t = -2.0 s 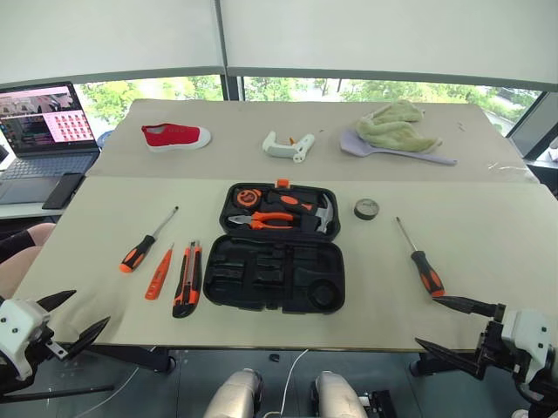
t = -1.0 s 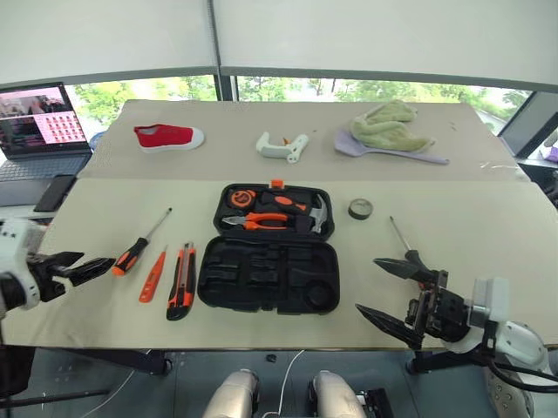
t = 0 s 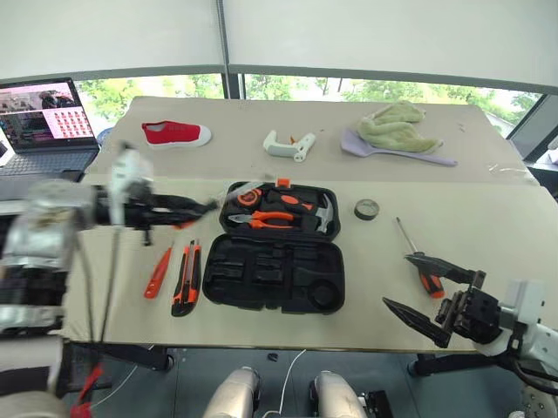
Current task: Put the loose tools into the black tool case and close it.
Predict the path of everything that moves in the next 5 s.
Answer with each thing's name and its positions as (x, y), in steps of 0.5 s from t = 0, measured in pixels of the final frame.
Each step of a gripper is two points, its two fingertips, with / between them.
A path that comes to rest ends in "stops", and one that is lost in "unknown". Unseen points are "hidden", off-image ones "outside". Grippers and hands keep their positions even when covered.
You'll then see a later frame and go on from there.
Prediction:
black and orange screwdriver: (213, 206) (256, 249) (256, 246) (256, 248) (260, 249) (257, 251) (262, 250) (263, 251) (257, 252) stops
black and orange screwdriver: (422, 264) (413, 259) (416, 260) (416, 260) (421, 264) (416, 260) (421, 262) (423, 263) (402, 236) (342, 220) (296, 255)
orange voltage tester pen: (159, 273) (151, 278) (153, 276) (153, 276) (160, 274) (155, 278) (161, 274) (162, 275) (156, 278) (149, 282) (150, 281)
orange and black utility knife: (187, 280) (180, 284) (182, 282) (182, 282) (188, 280) (184, 284) (190, 281) (191, 282) (184, 285) stops
roll of black tape: (366, 209) (357, 206) (360, 207) (360, 207) (366, 210) (360, 209) (365, 210) (367, 210) (360, 208) (353, 206) (358, 206)
left gripper: (202, 205)/(208, 210) (242, 244)/(241, 253) (243, 241)/(241, 252) (261, 233)/(262, 239) (266, 246)/(265, 251) (211, 242)/(220, 282) (215, 259)/(222, 302) (235, 255)/(243, 298) (224, 252)/(234, 294) (197, 255)/(213, 292) (180, 264)/(201, 299)
right gripper: (404, 256)/(382, 298) (405, 256)/(381, 297) (407, 259)/(381, 300) (405, 265)/(379, 304) (408, 271)/(381, 308) (509, 330)/(470, 352) (494, 296)/(461, 311) (424, 274)/(418, 279) (418, 249)/(409, 259) (363, 225)/(356, 239) (313, 249)/(309, 260)

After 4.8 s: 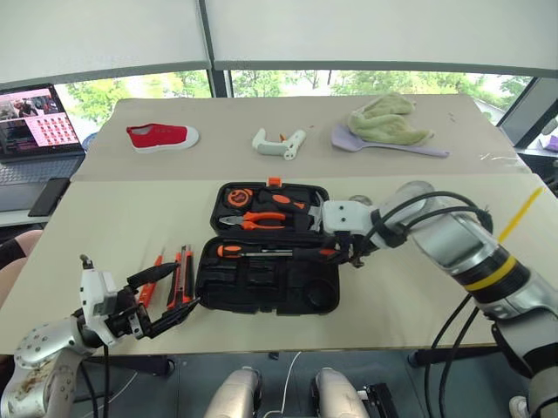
black and orange screwdriver: (298, 254) (292, 256) (286, 258) (280, 257) (276, 257) (275, 262) (275, 264) stops
roll of black tape: (359, 206) (357, 206) (354, 205) stops
left gripper: (180, 264)/(200, 299) (182, 265)/(202, 300) (184, 266)/(204, 301) (184, 268)/(206, 302) (180, 268)/(203, 301) (178, 266)/(202, 298) (176, 267)/(201, 299) (174, 268)/(198, 300) (121, 288)/(151, 309) (38, 320)/(77, 323) (112, 288)/(147, 293)
right gripper: (316, 248)/(312, 259) (309, 250)/(305, 262) (302, 251)/(298, 264) (288, 242)/(294, 264) (277, 240)/(281, 249) (273, 249)/(274, 253) (266, 253)/(267, 257) (258, 256)/(260, 260) (293, 252)/(292, 272) (357, 246)/(350, 291) (335, 237)/(330, 286)

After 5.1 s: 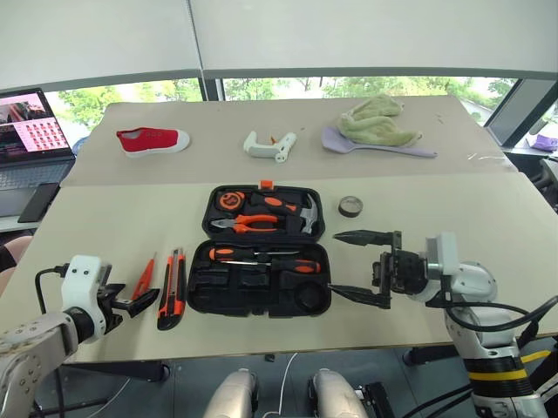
orange voltage tester pen: (143, 284) (136, 276) (208, 252) (237, 269) (238, 270) (235, 269) (235, 270) (229, 272) (237, 270) stops
left gripper: (125, 285)/(160, 290) (133, 280)/(141, 281) (194, 251)/(198, 262) (225, 263)/(225, 273) (244, 253)/(243, 259) (234, 255)/(233, 260) (236, 262)/(234, 267) (181, 252)/(190, 263) (76, 305)/(108, 317) (126, 296)/(162, 306) (156, 287)/(189, 296)
right gripper: (332, 236)/(327, 286) (335, 242)/(330, 292) (338, 246)/(335, 299) (336, 258)/(332, 311) (339, 262)/(335, 315) (339, 257)/(334, 308) (338, 255)/(333, 306) (348, 251)/(341, 299) (351, 257)/(349, 305) (347, 256)/(346, 305) (344, 251)/(342, 301)

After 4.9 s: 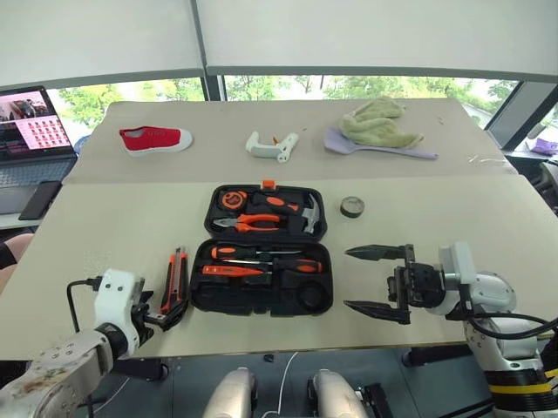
orange voltage tester pen: (234, 271) (238, 270) (238, 270) (239, 272) (241, 275) stops
orange and black utility knife: (175, 288) (177, 286) (142, 272) (186, 282) (229, 292) (254, 299) stops
left gripper: (153, 291)/(187, 300) (164, 273)/(194, 277) (144, 260)/(157, 273) (183, 275)/(194, 287) (223, 290)/(231, 301) (250, 280)/(255, 289) (254, 265)/(256, 270) (256, 281)/(257, 285) (265, 268)/(265, 273) (267, 281)/(267, 286) (269, 293)/(269, 299)
right gripper: (344, 252)/(343, 301) (341, 249)/(338, 299) (345, 252)/(343, 301) (359, 259)/(354, 309) (373, 266)/(366, 317) (380, 269)/(370, 319) (377, 266)/(365, 312) (376, 264)/(363, 308) (373, 261)/(360, 305) (373, 259)/(359, 303) (372, 257)/(358, 300)

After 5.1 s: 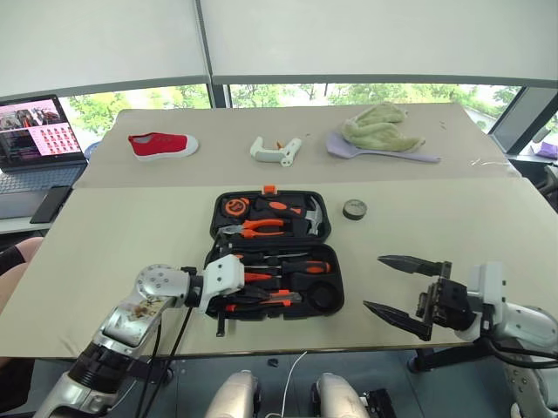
black and orange screwdriver: (255, 258) (253, 258) (247, 259) (249, 258) (243, 258) (244, 258) (247, 257) (247, 257) (247, 257) (247, 258) (266, 267)
black and orange screwdriver: (289, 267) (286, 267) (281, 267) (283, 266) (276, 266) (278, 265) (281, 265) (281, 265) (281, 265) (281, 265) (300, 277)
orange voltage tester pen: (243, 277) (241, 278) (235, 280) (237, 280) (230, 280) (232, 279) (235, 278) (235, 278) (235, 278) (236, 278) (252, 288)
orange and black utility knife: (257, 300) (253, 301) (248, 303) (250, 303) (245, 303) (246, 302) (248, 301) (248, 301) (248, 301) (250, 302) (266, 314)
roll of black tape: (354, 209) (351, 207) (345, 206) (350, 204) (342, 198) (322, 253) (314, 289) (316, 288) (316, 291) (318, 293) (338, 310)
black tool case: (271, 255) (269, 255) (262, 255) (266, 254) (259, 254) (261, 253) (263, 253) (262, 253) (262, 253) (264, 253) (283, 265)
left gripper: (269, 293)/(269, 299) (182, 248)/(197, 280) (194, 229)/(212, 259) (197, 236)/(215, 267) (208, 247)/(221, 284) (213, 273)/(222, 318) (219, 288)/(226, 337) (212, 277)/(221, 317) (187, 250)/(199, 268) (197, 243)/(203, 248) (221, 251)/(224, 256)
right gripper: (377, 258)/(363, 301) (474, 293)/(443, 315) (400, 204)/(379, 231) (347, 197)/(338, 225) (341, 195)/(334, 212) (325, 253)/(318, 269) (317, 291)/(310, 306) (321, 279)/(314, 292) (327, 255)/(324, 262) (321, 240)/(320, 245) (338, 251)/(338, 256)

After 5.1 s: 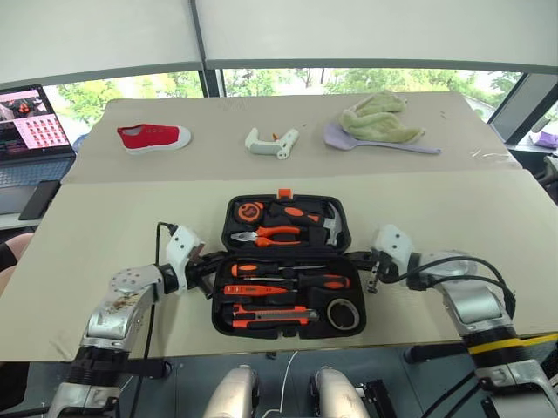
black and orange screwdriver: (270, 269) (268, 272) (269, 272) (270, 269) (268, 269) (263, 284) hidden hidden hidden hidden hidden
black and orange screwdriver: (305, 280) (303, 281) (304, 281) (305, 280) (301, 279) (296, 295) hidden hidden hidden hidden hidden
orange voltage tester pen: (256, 290) (255, 293) (255, 294) (257, 290) (253, 288) (246, 306) hidden hidden hidden hidden hidden
orange and black utility knife: (270, 317) (269, 320) (270, 321) (270, 317) (266, 314) (260, 334) hidden hidden hidden hidden hidden
roll of black tape: (343, 314) (343, 313) (344, 314) (343, 311) (340, 310) (335, 330) hidden hidden hidden hidden hidden
black tool case: (288, 267) (286, 269) (287, 270) (288, 267) (285, 265) (280, 287) (282, 314) (279, 315) (275, 296) (271, 274) (269, 276)
left gripper: (226, 253)/(228, 258) (201, 233)/(220, 246) (228, 225)/(247, 231) (236, 228)/(244, 232) (222, 231)/(225, 236) (202, 255)/(208, 260) (158, 277)/(172, 293) (218, 247)/(220, 251) (214, 239)/(215, 242) (201, 223)/(203, 226) (293, 269)/(294, 273)
right gripper: (344, 254)/(343, 259) (378, 230)/(364, 247) (343, 219)/(336, 226) (343, 216)/(337, 225) (347, 221)/(343, 228) (357, 253)/(354, 259) (393, 296)/(389, 317) (346, 367)/(345, 371) (338, 325)/(337, 329) (343, 279)/(342, 282) (350, 328)/(349, 332)

